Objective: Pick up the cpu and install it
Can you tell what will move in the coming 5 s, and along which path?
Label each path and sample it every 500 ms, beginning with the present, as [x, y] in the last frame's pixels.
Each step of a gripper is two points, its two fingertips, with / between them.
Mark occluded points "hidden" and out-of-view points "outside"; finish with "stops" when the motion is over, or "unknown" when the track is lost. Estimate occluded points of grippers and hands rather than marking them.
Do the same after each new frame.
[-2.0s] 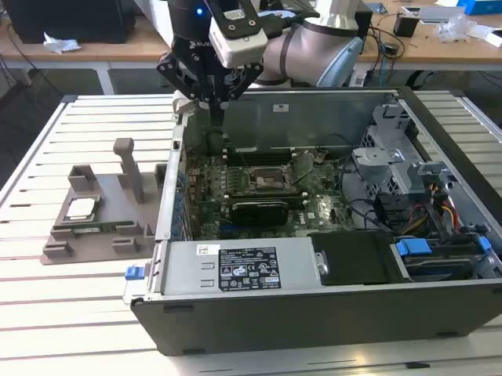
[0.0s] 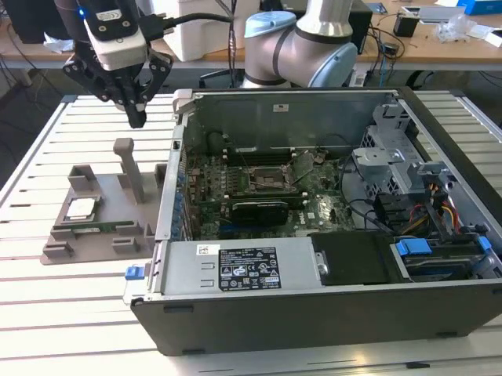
gripper: [138, 125]/[138, 125] [127, 126]/[126, 125] [116, 126]/[115, 126] [108, 126]/[107, 126] [102, 126]/[101, 126] [89, 127]/[89, 127] [80, 127]/[79, 127] [66, 127]/[66, 127] [54, 128]/[54, 128] [37, 128]/[37, 128] [29, 128]/[29, 128]

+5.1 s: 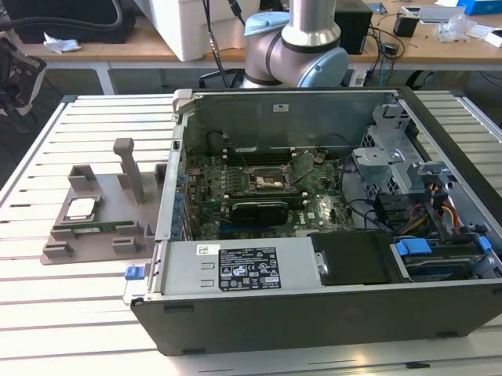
gripper: [28, 128]/[27, 128] [20, 128]/[19, 128] [19, 128]/[19, 128] [32, 128]/[6, 128] [34, 131]/outside [35, 132]/outside [39, 137]/[1, 139] [41, 141]/[3, 143] [43, 145]/[6, 147] [45, 149]/[9, 151] [48, 153]/[12, 155]

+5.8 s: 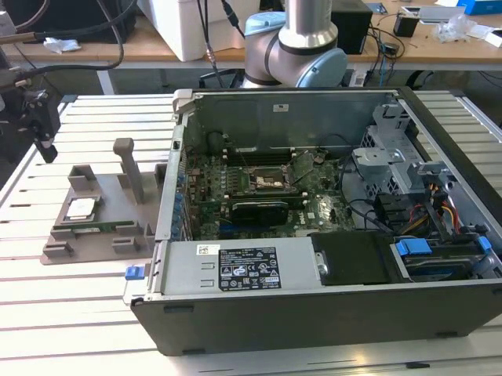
gripper: [51, 160]/[16, 162] [53, 163]/[18, 164] [55, 166]/[20, 167] [57, 169]/[22, 171] [58, 172]/[24, 173] [59, 174]/[25, 176] [61, 177]/[27, 178] [63, 180]/[29, 182] [64, 182]/[32, 183] [68, 177]/[36, 178] [72, 176]/[40, 178]

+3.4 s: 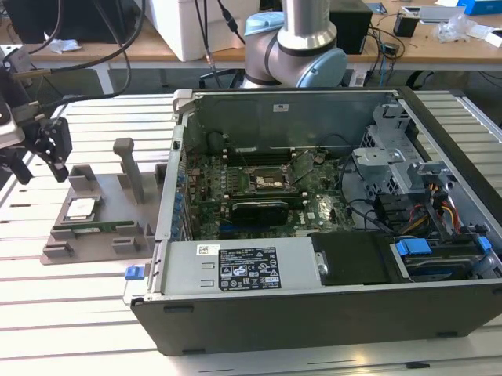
gripper: [62, 179]/[29, 181] [64, 182]/[31, 184] [67, 178]/[35, 179] [71, 176]/[40, 178] [74, 177]/[43, 179] [77, 180]/[47, 181] [78, 181]/[48, 183] [79, 182]/[49, 184] [80, 184]/[50, 185] [81, 186]/[51, 187] [82, 188]/[53, 189]

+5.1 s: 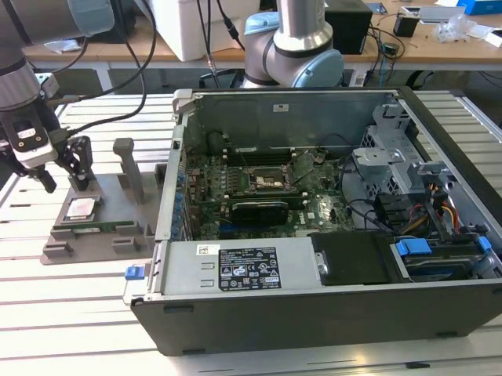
gripper: [82, 188]/[53, 190] [84, 191]/[55, 193] [88, 195]/[59, 196] [89, 201]/[61, 203] [92, 204]/[64, 206] stops

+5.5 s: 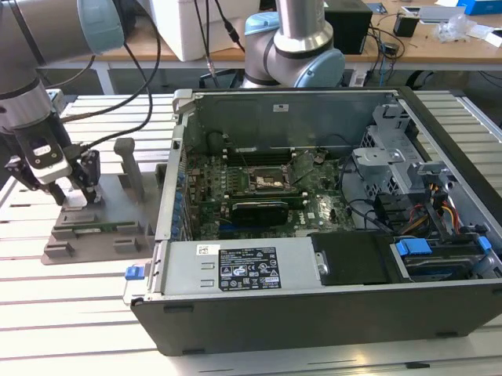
silver square CPU chip: [76, 199] [73, 194] [69, 190] [65, 185] [62, 180] [58, 174] [55, 168] [51, 162] [48, 155] [44, 149] [41, 143]
gripper: [89, 199]/[63, 201] [86, 195]/[60, 197] [84, 191]/[58, 193] [82, 187]/[55, 189] [78, 179]/[50, 181] [75, 172]/[47, 174] [72, 167]/[43, 169] [69, 161]/[40, 164] [66, 155]/[36, 157] [62, 148]/[32, 150] [60, 142]/[28, 144]

